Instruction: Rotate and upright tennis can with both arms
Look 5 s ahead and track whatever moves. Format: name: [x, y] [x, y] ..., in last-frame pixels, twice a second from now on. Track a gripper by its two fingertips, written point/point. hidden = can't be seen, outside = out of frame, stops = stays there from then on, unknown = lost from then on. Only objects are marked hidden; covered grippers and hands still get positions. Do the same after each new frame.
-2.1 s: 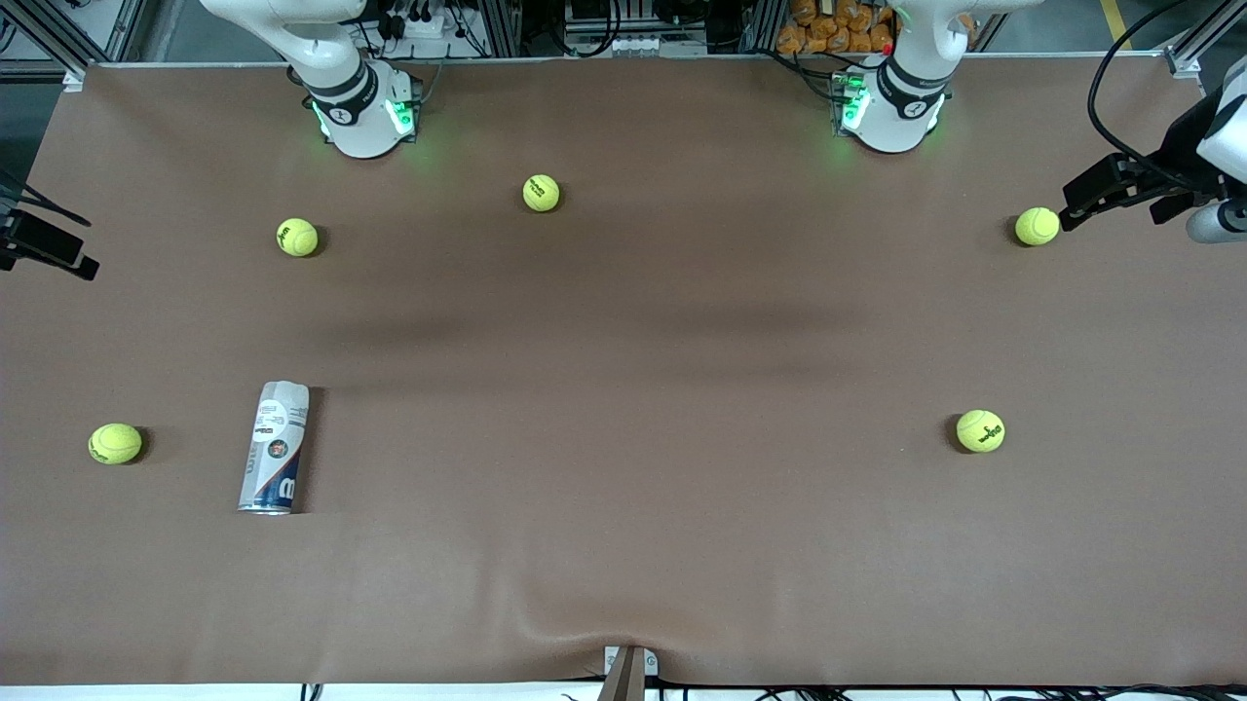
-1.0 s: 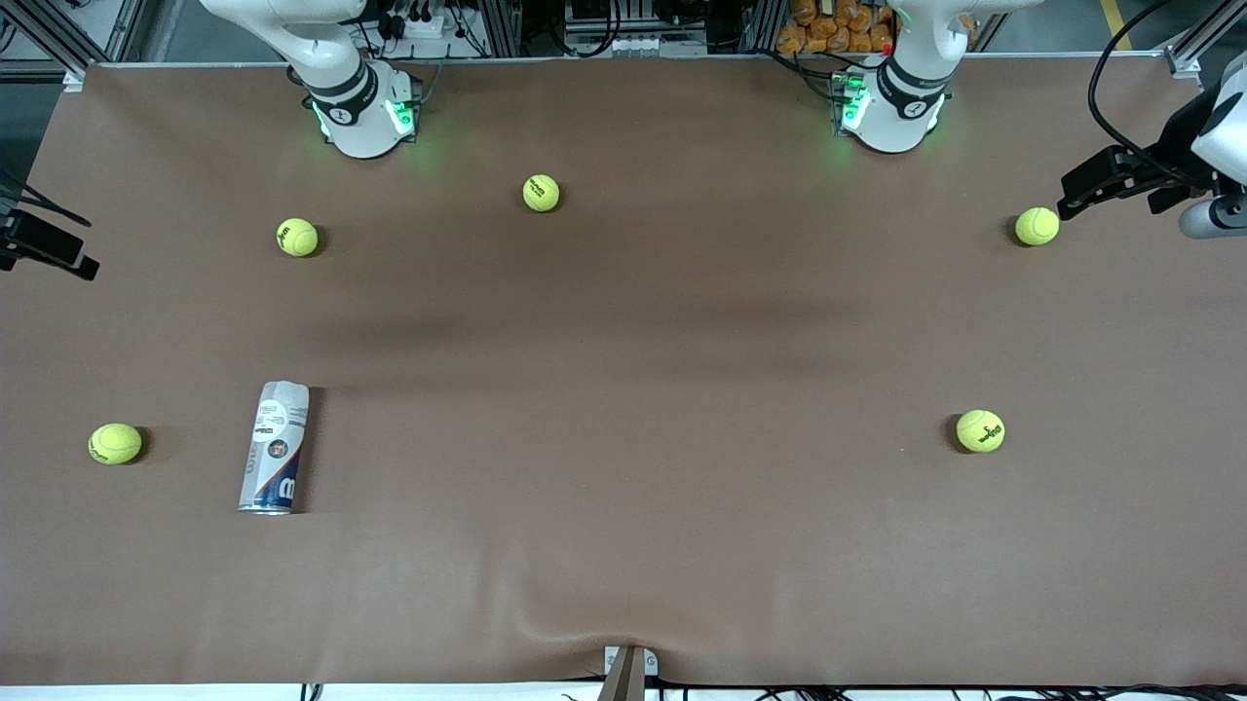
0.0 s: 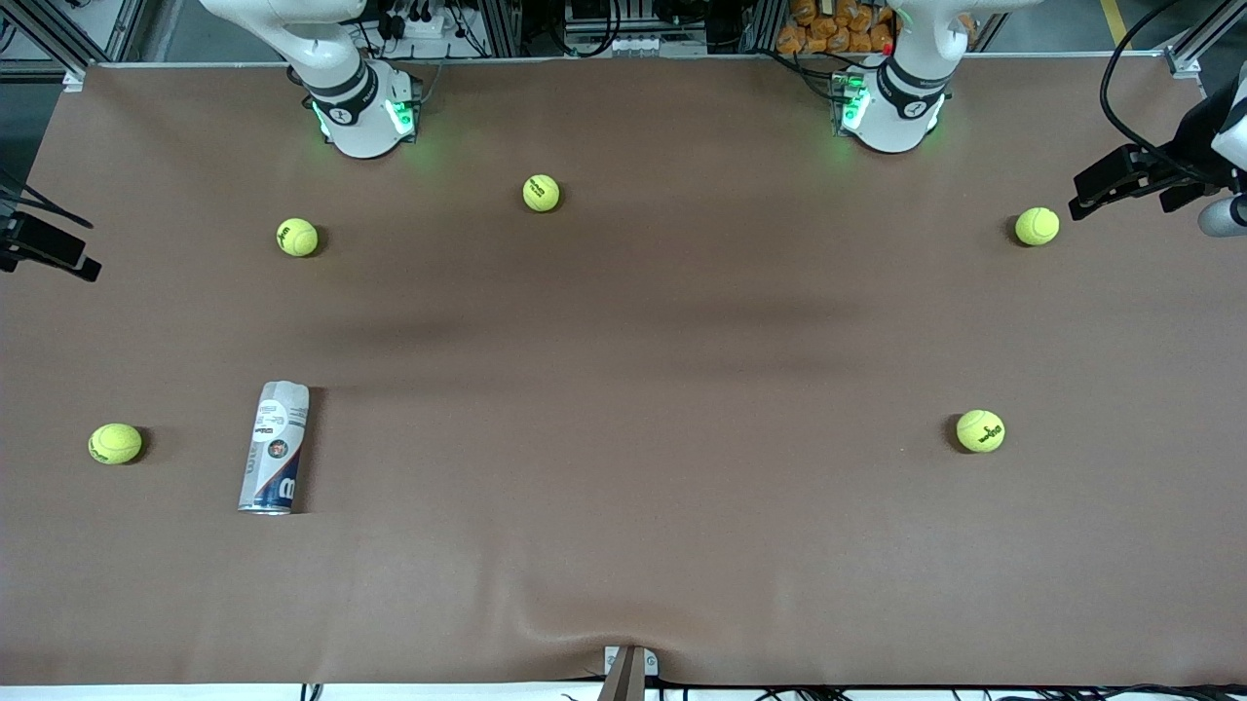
robot's left gripper: [1075, 213]/[1159, 205] [1093, 217]/[1175, 206] [1114, 198]/[1201, 185] [1089, 194]/[1175, 183] [1070, 232]/[1151, 222] [1073, 227]/[1154, 216] [1065, 229]/[1145, 218] [1069, 236]/[1149, 225] [1072, 239]/[1152, 228] stops
robot's right gripper: [19, 264]/[94, 273] [49, 277]/[122, 285] [73, 291]/[142, 300] [106, 331]/[171, 340] [142, 369]/[204, 374] [160, 390]/[219, 391] [199, 433]/[255, 430] [228, 443]/[280, 439] [249, 441]/[298, 437] [253, 441]/[302, 438] [265, 442]/[298, 440]

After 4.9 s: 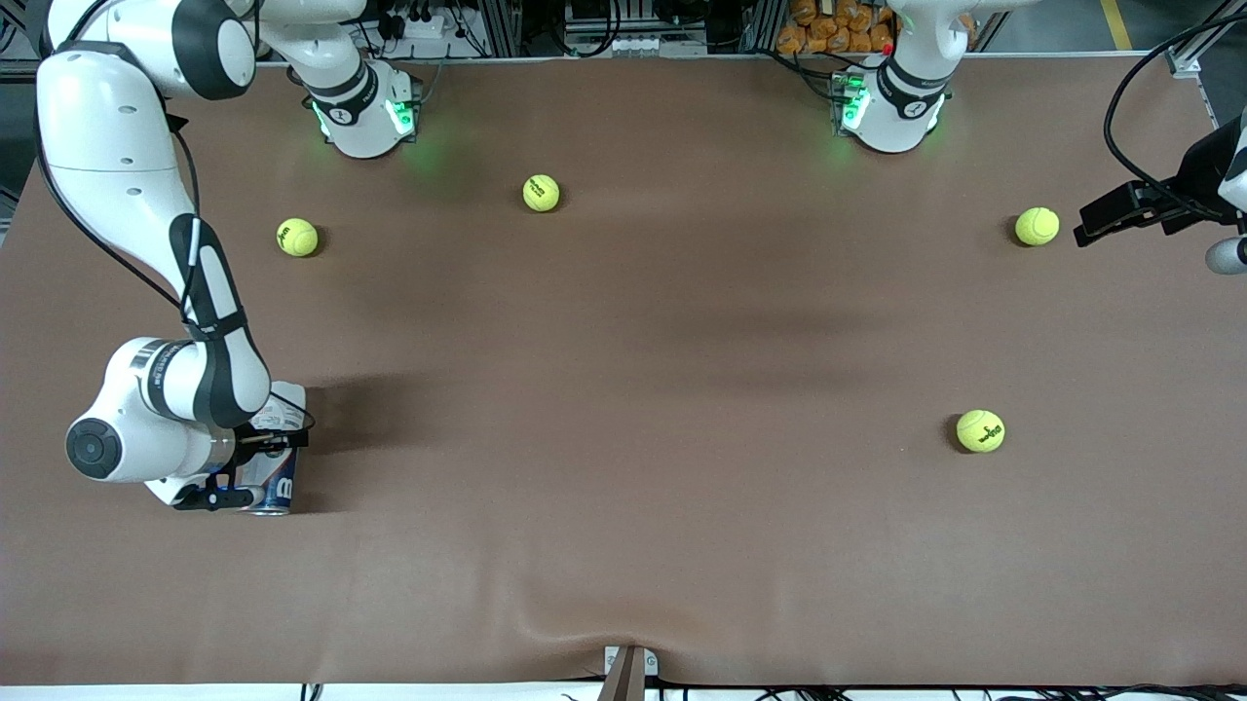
clear tennis ball can with white and blue label: [275, 448] [258, 464] [261, 474] [396, 465] [551, 407] [629, 361] [649, 352] stops
robot's left gripper: [1081, 240]/[1160, 228] [1081, 240]/[1161, 228] [1090, 241]/[1169, 228] [1099, 242]/[1177, 227] [1097, 243]/[1174, 228] [1093, 244]/[1169, 229] [1084, 251]/[1159, 236] [1075, 253]/[1150, 239] [1071, 253]/[1146, 239] [1049, 253]/[1122, 243] [1013, 254]/[1084, 248]
robot's right gripper: [265, 441]/[298, 439] [247, 457]/[280, 453] [244, 473]/[281, 461] [375, 475]/[412, 448] [514, 424]/[538, 388] [621, 378]/[629, 339] [642, 381]/[641, 342] stops

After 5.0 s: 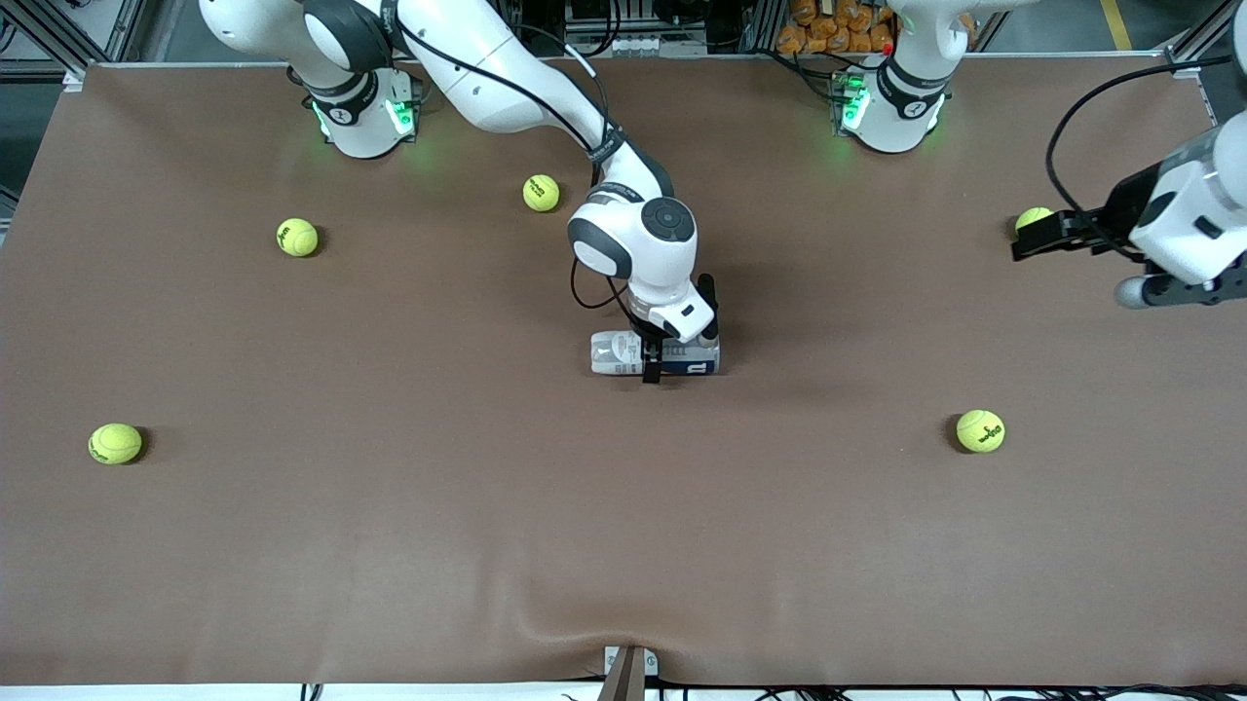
clear tennis ball can with white and blue label: [655, 352] [655, 351] [655, 335] [653, 302] [651, 270] [651, 260] [651, 261] [652, 271] [653, 286] [654, 300] [655, 310]
robot's left gripper: [1013, 254]/[1085, 247] [924, 267]/[981, 265] [834, 285]/[876, 280] [796, 308]/[830, 295] [772, 299]/[802, 286] [752, 291]/[777, 275] [743, 277]/[759, 263] [732, 279]/[742, 269] [715, 281]/[723, 273] [709, 304]/[714, 296] [703, 320]/[707, 313]
robot's right gripper: [647, 381]/[646, 338] [663, 373]/[660, 331] [668, 348]/[669, 305] [648, 343]/[660, 298] [598, 368]/[627, 324] [578, 360]/[614, 321] [532, 370]/[574, 333] [448, 406]/[502, 373] [444, 407]/[499, 375] [444, 407]/[499, 375] [431, 412]/[487, 380]

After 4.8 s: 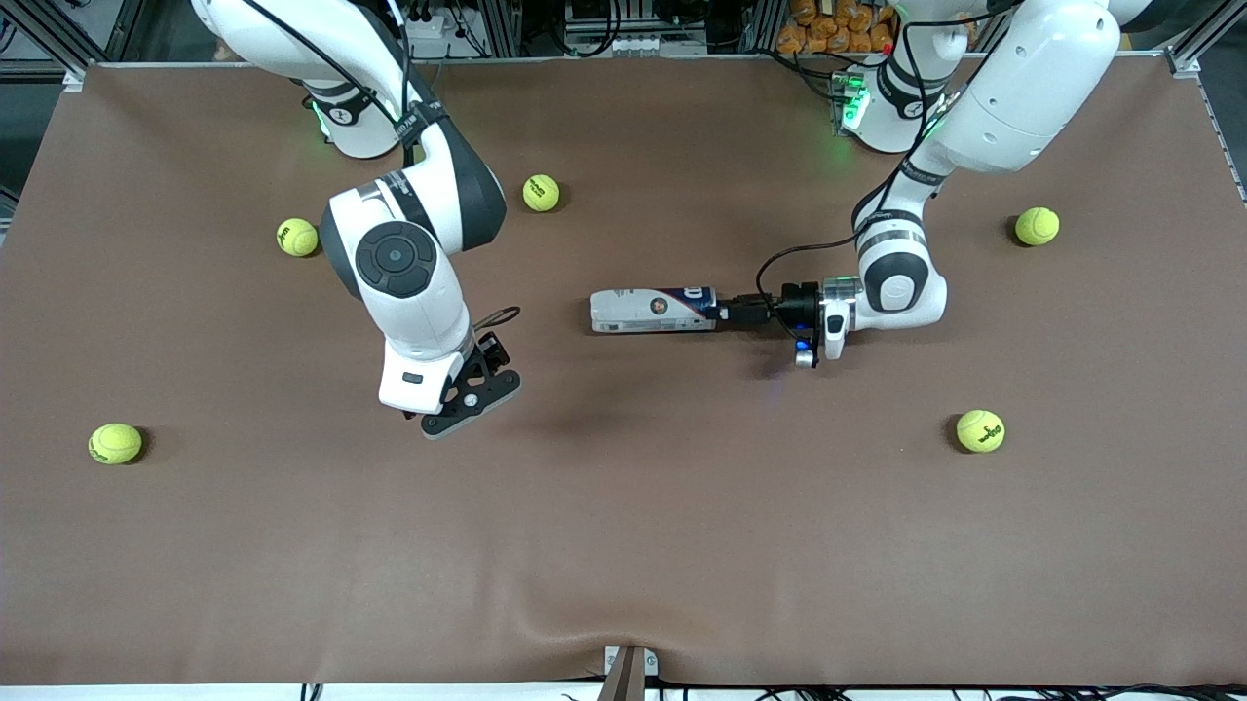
clear tennis ball can with white and blue label: [655, 310] [655, 313] [659, 331] [662, 350] [666, 369] [671, 370] [671, 354] [673, 342] [678, 338] [677, 340] [664, 349]
robot's left gripper: [705, 314]/[710, 307] [694, 317]/[696, 314] [695, 344]/[695, 344] [696, 373]/[697, 371] [704, 388]/[705, 386] [694, 388]/[696, 386] [671, 360]/[673, 359] [663, 342]/[666, 341] [654, 322]/[658, 321] [650, 326]/[653, 325] [636, 337]/[639, 336]
robot's right gripper: [444, 407]/[499, 375] [432, 412]/[487, 381] [363, 404]/[427, 385] [363, 404]/[427, 385] [363, 404]/[427, 385] [363, 404]/[427, 385] [363, 404]/[427, 385] [208, 383]/[277, 382] [178, 356]/[244, 348] [182, 357]/[249, 348] [122, 323]/[196, 315]

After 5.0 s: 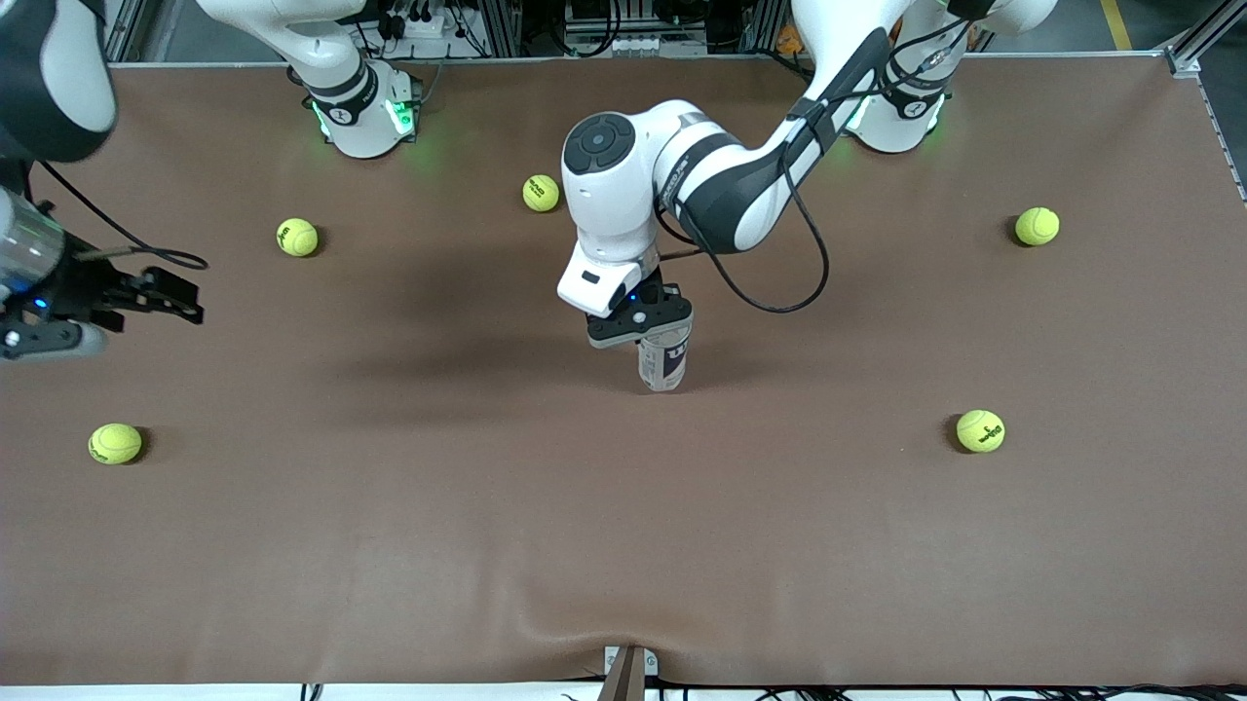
robot's left gripper: [636, 337]/[639, 336] [621, 346]/[643, 340] [605, 345]/[664, 330] [662, 337]/[727, 316] [839, 346]/[911, 320] [1017, 312]/[1097, 285] [1068, 287]/[1153, 267] [1099, 257]/[1183, 245] [1085, 241]/[1170, 233] [1087, 230]/[1172, 221] [1075, 217]/[1156, 208]
robot's right gripper: [123, 323]/[196, 316] [74, 286]/[150, 285] [49, 260]/[128, 259] [28, 268]/[112, 264] stops

